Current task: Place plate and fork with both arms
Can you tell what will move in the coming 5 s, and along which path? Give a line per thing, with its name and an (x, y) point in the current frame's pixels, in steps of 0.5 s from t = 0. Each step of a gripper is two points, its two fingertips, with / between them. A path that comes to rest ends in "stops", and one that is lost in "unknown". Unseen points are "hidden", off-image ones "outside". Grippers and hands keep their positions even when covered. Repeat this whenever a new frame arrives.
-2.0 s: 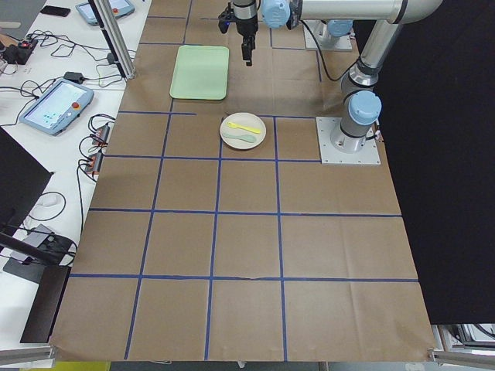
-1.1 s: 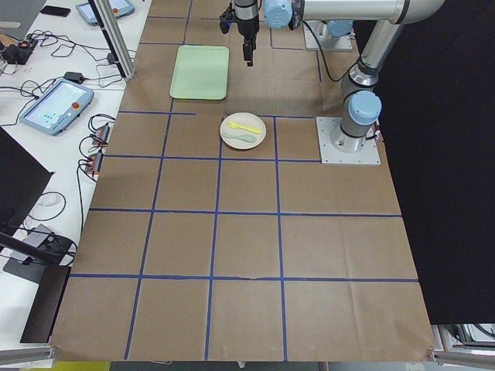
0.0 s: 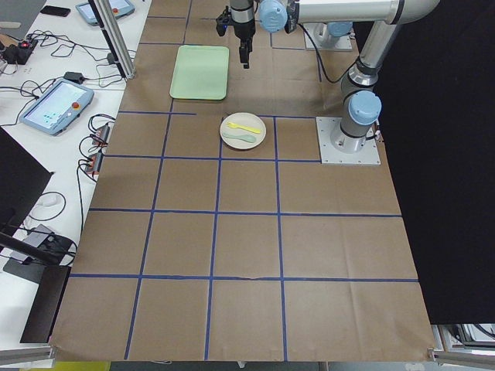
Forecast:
white round plate: (243, 131) (243, 131) (243, 131) (243, 131) (243, 131) (243, 131) (243, 131) (243, 131) (241, 127) (239, 122) (232, 111)
yellow plastic fork: (244, 128) (244, 128) (244, 128) (244, 128) (244, 128) (244, 128) (244, 128) (244, 128) (242, 124) (240, 119) (238, 117)
pale green spoon: (241, 138) (241, 138) (241, 138) (241, 138) (241, 138) (241, 138) (241, 138) (241, 138) (239, 134) (236, 129) (235, 127)
robot's left gripper: (247, 68)/(249, 53) (242, 71)/(245, 55) (236, 105)/(238, 88) (239, 142)/(241, 125) (242, 153)/(243, 135) (242, 154)/(243, 138) (242, 153)/(243, 142) (242, 153)/(243, 144) (242, 150)/(242, 147) (238, 144)/(238, 143) (232, 129)/(232, 128)

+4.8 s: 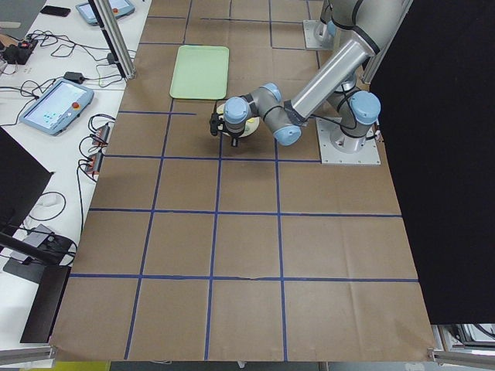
white round plate: (237, 120) (225, 101) (213, 81) (203, 71) (199, 67) stops
yellow plastic fork: (238, 117) hidden hidden hidden hidden hidden hidden (200, 69) stops
pale green spoon: (235, 127) hidden hidden hidden hidden hidden hidden (196, 76) stops
robot's left gripper: (235, 137)/(235, 136) (227, 116)/(227, 115) (213, 93)/(213, 92) (200, 84)/(200, 83) (197, 83)/(197, 83) (193, 83)/(194, 82) (194, 87)/(195, 78) (198, 78)/(201, 61) (232, 61)/(236, 47) (257, 57)/(260, 42) (258, 59)/(260, 44)
robot's right gripper: outside outside outside outside outside outside outside outside outside (222, 2)/outside (207, 21)/(209, 10)

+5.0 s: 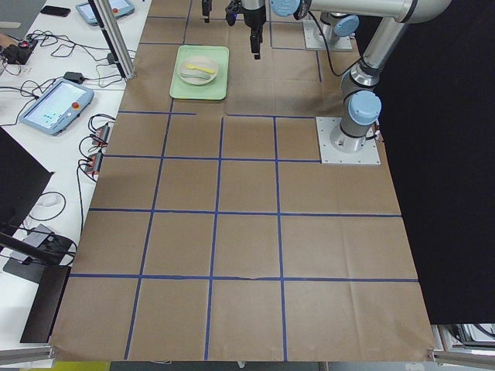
yellow plastic fork: (200, 69) (200, 69) (200, 69) (200, 69) (200, 69) (200, 69) (200, 69) (199, 69) (197, 66) (195, 58) (197, 45)
robot's left gripper: (258, 59)/(260, 44) (256, 62)/(257, 47) (255, 62)/(256, 46) (255, 63)/(256, 47) (254, 63)/(256, 48) (254, 63)/(256, 48) (254, 63)/(256, 48) (254, 63)/(256, 48) (254, 63)/(256, 48) (253, 64)/(255, 48) (248, 63)/(250, 47)
robot's right gripper: (206, 23)/(208, 12) (200, 41)/(202, 31) (200, 52)/(201, 46) (201, 58)/(202, 54) (200, 64)/(201, 60) (200, 68)/(201, 64) (201, 71)/(202, 67) (201, 72)/(202, 68) (199, 70)/(200, 68) (198, 62)/(198, 60) (200, 49)/(200, 47)

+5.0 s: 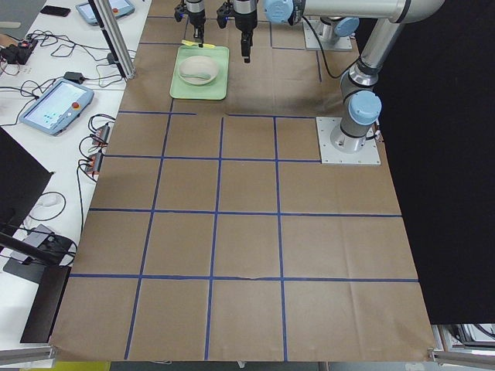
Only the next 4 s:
robot's right gripper: (200, 48)/(201, 46) (201, 47)/(201, 45) (201, 54)/(202, 52) (200, 52)/(201, 45) (205, 32)/(206, 21) (221, 3)/outside outside stops

